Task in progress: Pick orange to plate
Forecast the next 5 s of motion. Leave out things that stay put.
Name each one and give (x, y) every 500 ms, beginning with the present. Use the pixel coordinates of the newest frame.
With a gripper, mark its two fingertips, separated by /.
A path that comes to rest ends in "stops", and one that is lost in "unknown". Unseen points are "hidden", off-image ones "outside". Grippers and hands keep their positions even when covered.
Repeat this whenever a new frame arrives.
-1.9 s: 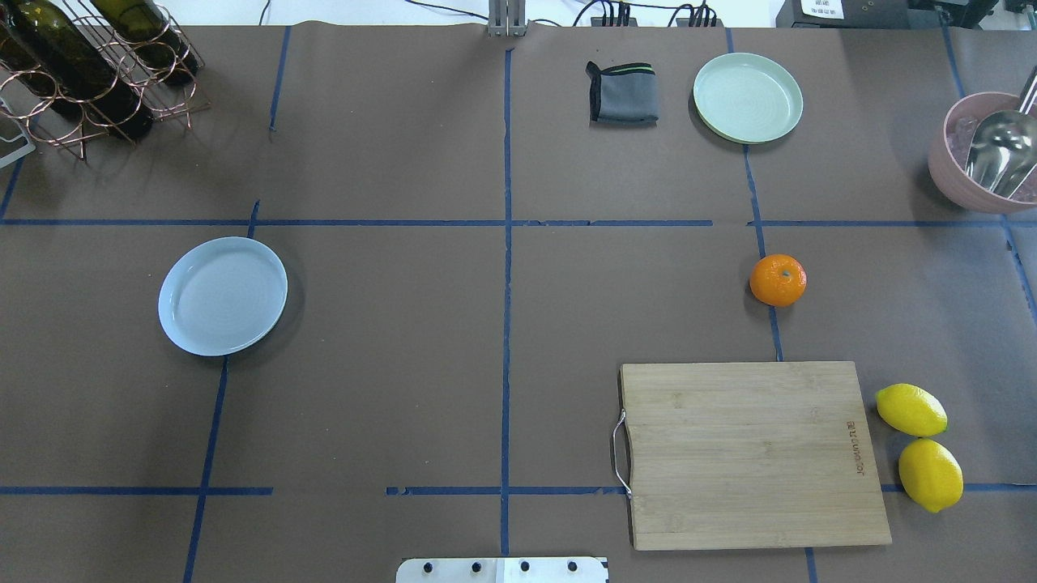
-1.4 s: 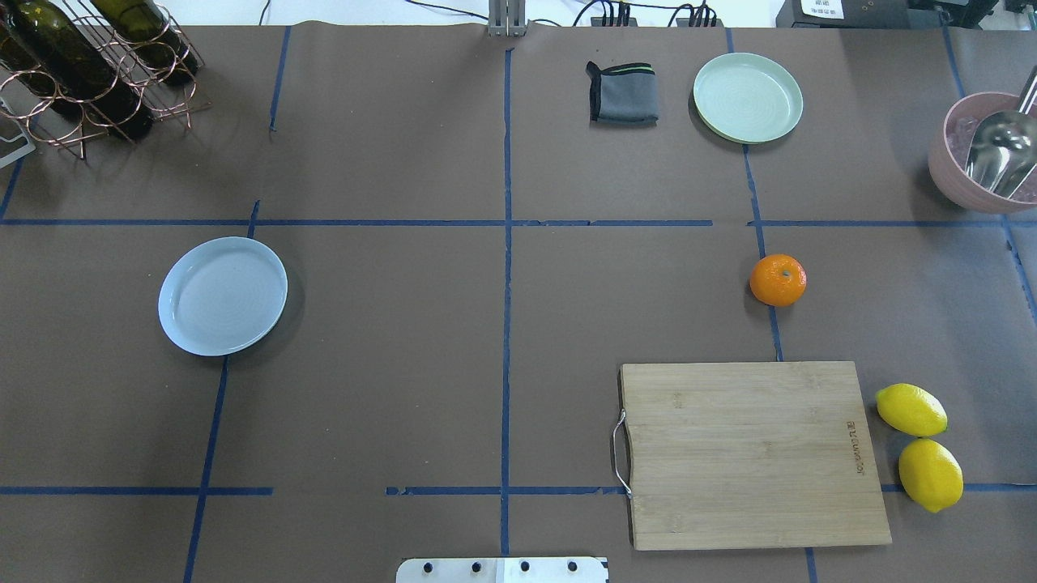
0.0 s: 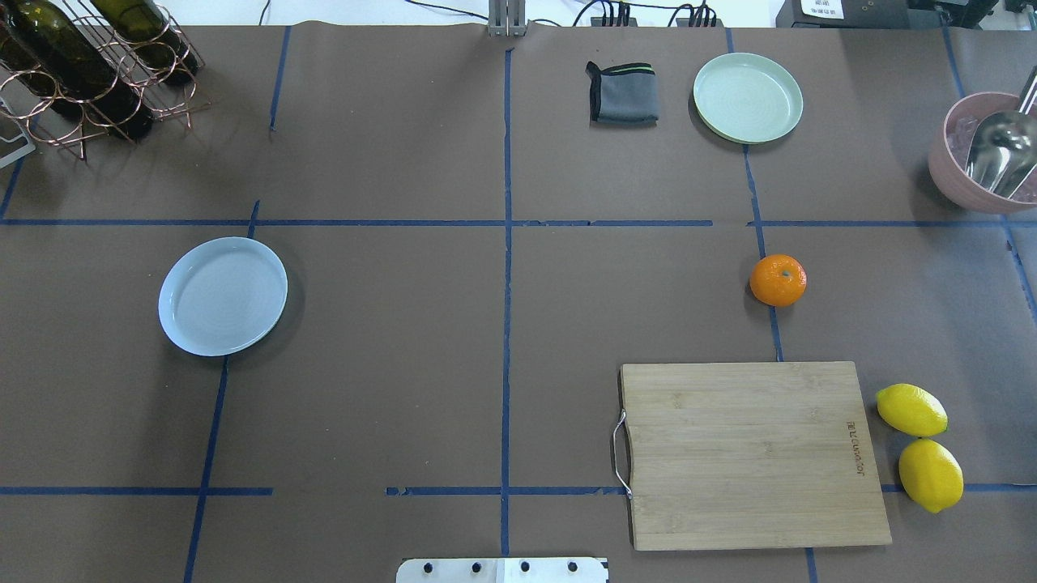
light blue plate: (224, 296) (224, 296) (224, 296) (224, 296) (224, 296) (224, 296) (231, 293) (296, 268) (417, 248) (483, 277) (505, 290)
robot's left gripper: outside (2, 221)/(50, 244) (110, 269)/(144, 271) (143, 281)/(176, 282) (154, 284)/(186, 285) (160, 286)/(188, 287) (180, 283)/(182, 283) (229, 253)/(230, 253) (364, 243)/(365, 243) (443, 277)/(444, 277) (446, 283)/(449, 283)

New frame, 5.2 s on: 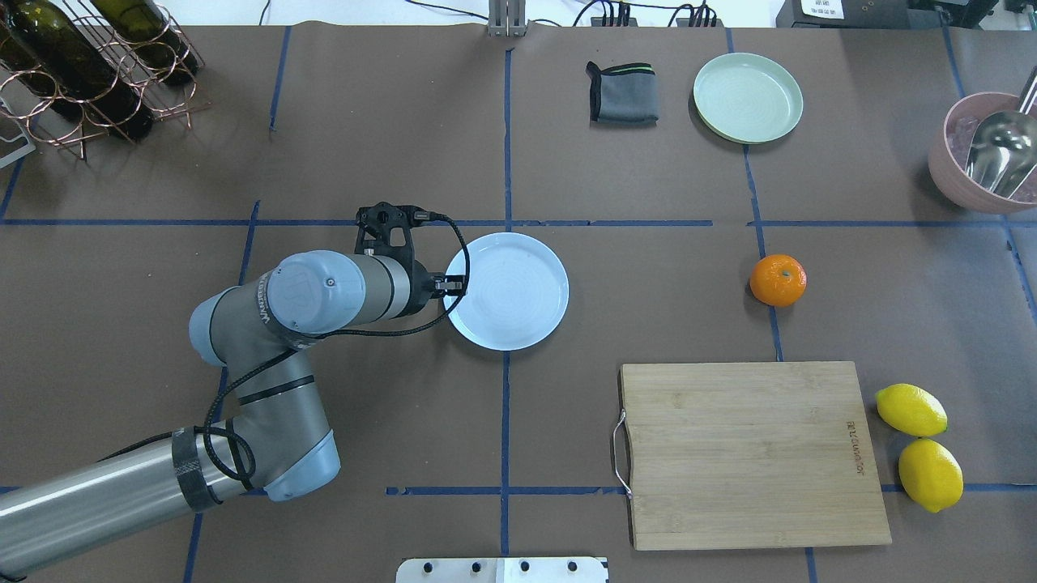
robot's left gripper: (434, 283)/(456, 283) (348, 223)/(405, 237) (119, 137)/(176, 164) outside outside outside outside outside stops
robot's right gripper: outside outside outside outside outside outside outside (890, 224)/(944, 210) (781, 267)/(837, 255) (763, 278)/(819, 265) (750, 276)/(805, 263)

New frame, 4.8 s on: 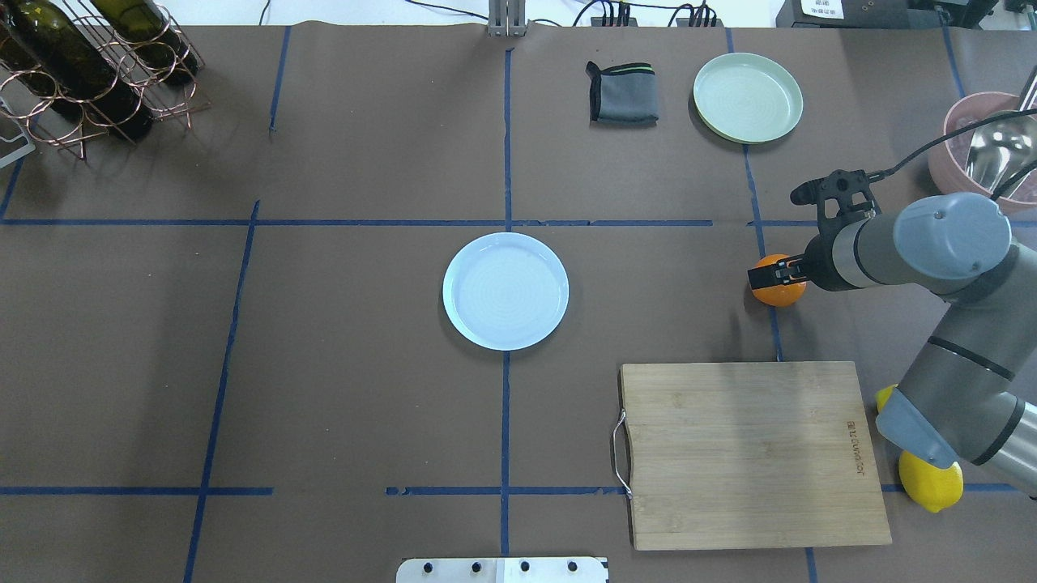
orange: (778, 280) (778, 280) (772, 277) (730, 256) (619, 256) (541, 276) (503, 286) stops
robot's right gripper: (754, 277)/(809, 264) (748, 279)/(803, 266) (748, 286)/(800, 273) (701, 263)/(747, 254) (563, 246)/(613, 246) (482, 270)/(531, 274) (486, 284)/(533, 288) (474, 281)/(532, 285) (520, 225)/(584, 227) (724, 159)/(792, 145) (978, 147)/outside

